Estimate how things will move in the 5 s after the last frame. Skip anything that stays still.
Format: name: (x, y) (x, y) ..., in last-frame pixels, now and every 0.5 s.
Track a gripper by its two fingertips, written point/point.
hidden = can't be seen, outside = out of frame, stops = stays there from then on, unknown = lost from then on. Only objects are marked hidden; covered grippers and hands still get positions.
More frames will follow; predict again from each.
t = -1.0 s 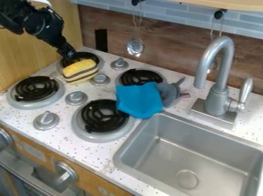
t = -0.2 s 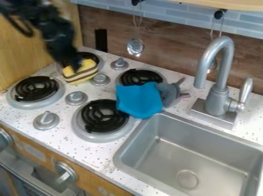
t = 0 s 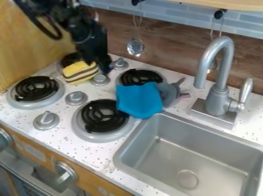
blue cloth: (139, 99) (139, 99) (139, 99) (139, 100) (140, 100) (137, 96) (125, 90) (110, 87) (95, 84) (92, 84) (89, 83)
yellow striped plush cake: (80, 72) (80, 72) (80, 72) (80, 72) (80, 72) (80, 72) (79, 71) (77, 71) (74, 70) (71, 69) (68, 68)
black robot gripper: (89, 65)/(106, 74) (116, 74)/(132, 83) (124, 86)/(136, 92) (126, 97)/(136, 105) (131, 106)/(136, 112) (130, 103)/(134, 106) (117, 93)/(120, 95) (101, 91)/(105, 92) (86, 88)/(89, 88) (84, 78)/(88, 79) (82, 68)/(87, 70)

